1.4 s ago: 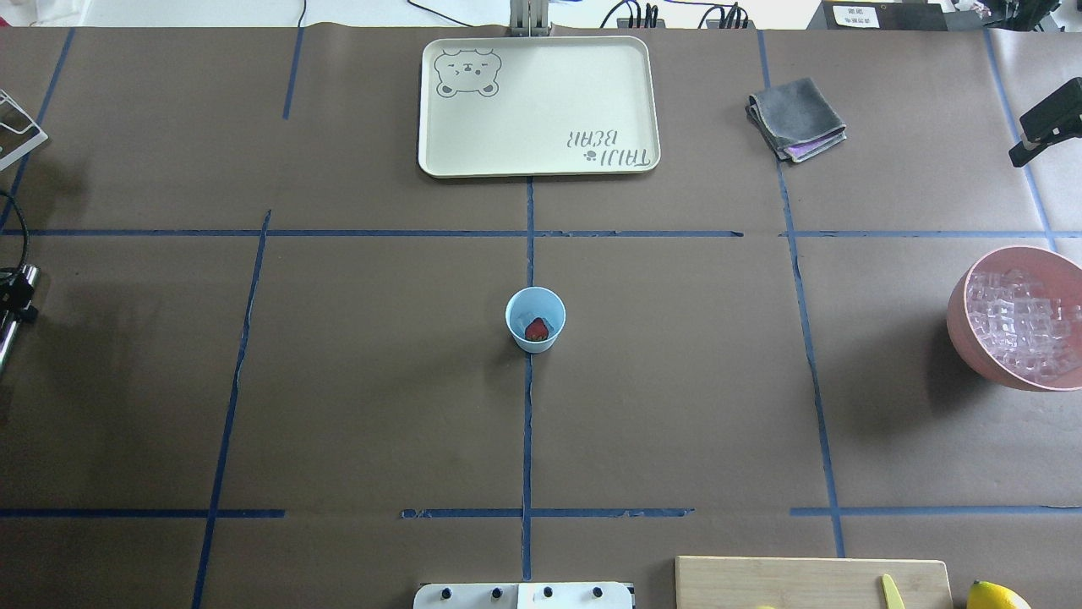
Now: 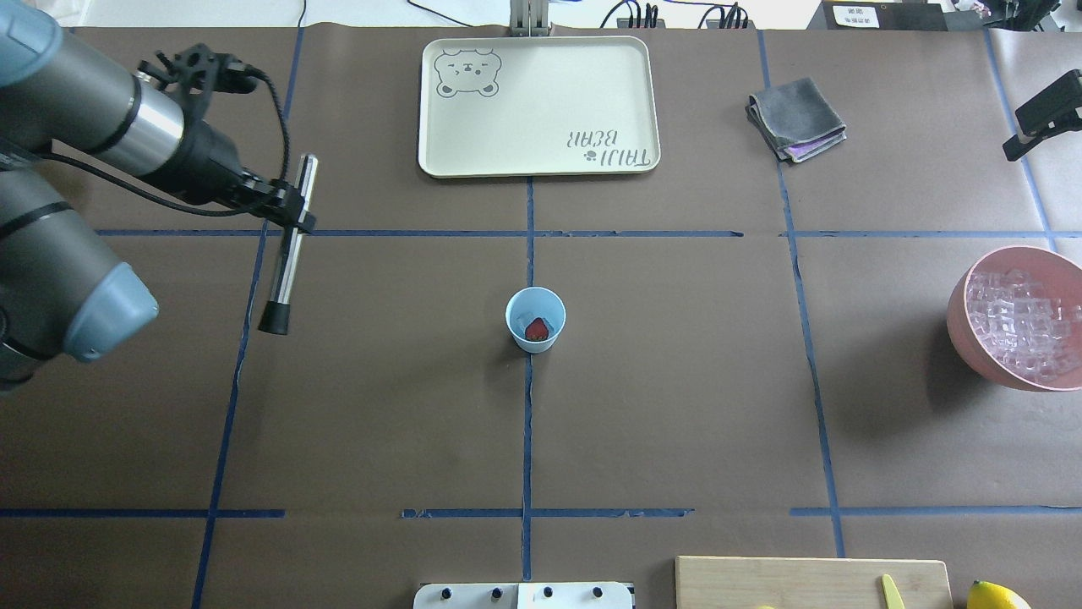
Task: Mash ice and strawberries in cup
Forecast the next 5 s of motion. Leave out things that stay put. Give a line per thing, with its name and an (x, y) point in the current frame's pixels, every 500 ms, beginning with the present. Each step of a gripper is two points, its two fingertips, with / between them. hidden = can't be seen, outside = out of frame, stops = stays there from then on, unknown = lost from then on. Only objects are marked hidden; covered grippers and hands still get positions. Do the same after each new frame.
metal muddler with black tip: (291, 245) (369, 254) (447, 262) (526, 270) (548, 282) (550, 289) (551, 291) (555, 273) (513, 212) (375, 188) (214, 209)
robot's left gripper: (301, 223)/(318, 227) (452, 187)/(469, 197) (514, 197)/(533, 210) (533, 239)/(552, 254) (551, 260)/(570, 275) (553, 271)/(571, 285) (554, 274)/(571, 288) (562, 254)/(582, 270) (522, 178)/(543, 194) (401, 144)/(421, 154) (216, 191)/(234, 197)
robot's right gripper: (1008, 155)/outside (1008, 154)/(1080, 156) (1007, 154)/(1080, 156) (1006, 153)/(1080, 155) (1006, 154)/(1080, 156) (1007, 155)/(1080, 157) (1007, 155)/(1080, 157) (1009, 157)/outside (1013, 161)/outside (1056, 171)/outside outside

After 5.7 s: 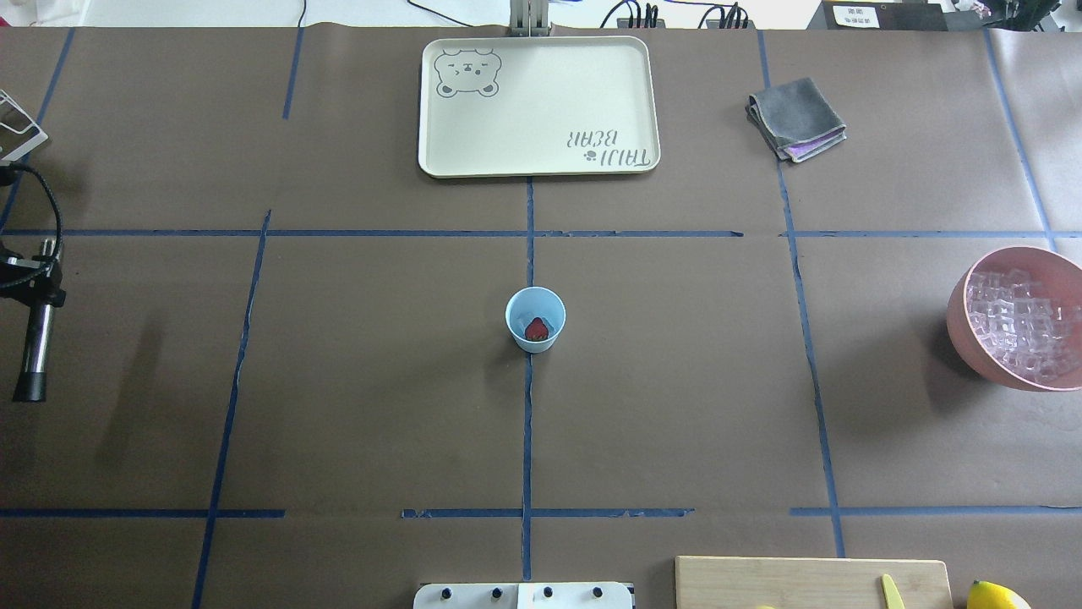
metal muddler with black tip: (39, 320) (8, 350) (9, 352) (12, 353) stops
robot's left gripper: (45, 301)/(66, 301) (9, 336)/(30, 337) (9, 338)/(30, 339) (8, 338)/(31, 339) outside/(46, 319) outside outside outside outside outside outside

